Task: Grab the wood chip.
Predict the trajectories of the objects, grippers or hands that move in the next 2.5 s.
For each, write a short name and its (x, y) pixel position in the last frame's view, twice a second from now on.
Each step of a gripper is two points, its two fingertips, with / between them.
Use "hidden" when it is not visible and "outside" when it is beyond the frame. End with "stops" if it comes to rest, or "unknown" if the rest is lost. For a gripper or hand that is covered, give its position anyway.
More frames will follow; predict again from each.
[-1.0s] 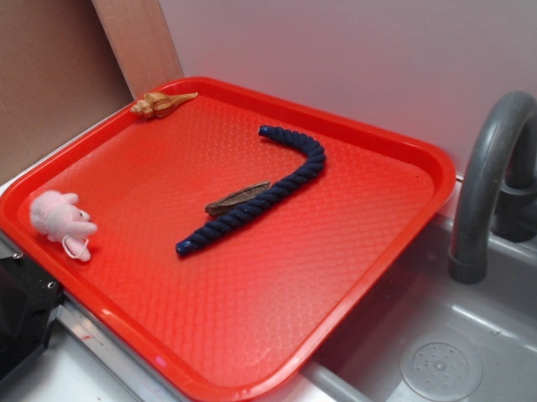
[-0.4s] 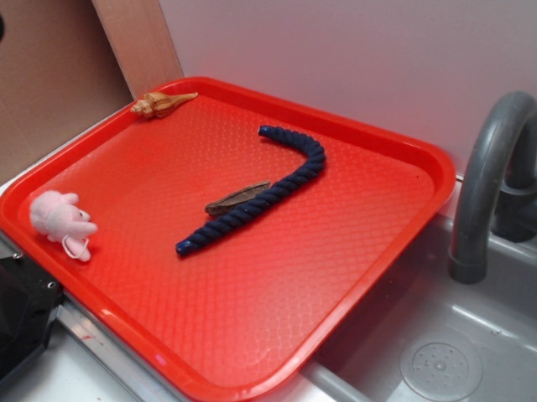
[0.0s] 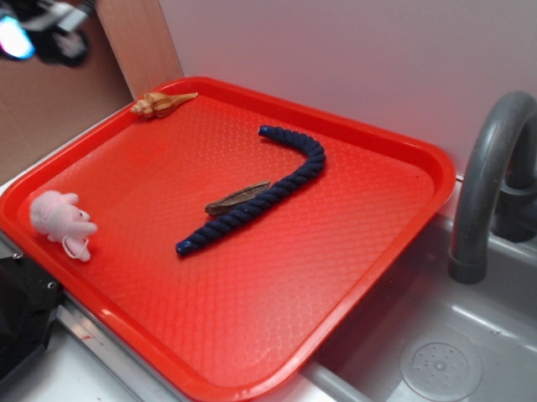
dark blue rope: (270, 192) (272, 192) (273, 192) (290, 192) (294, 191) (294, 191)
black robot gripper: (15, 59)/(74, 64) (90, 116)/(143, 130) (164, 174)/(213, 195) (218, 192)/(267, 218) (232, 195)/(274, 220) (240, 200)/(273, 220)

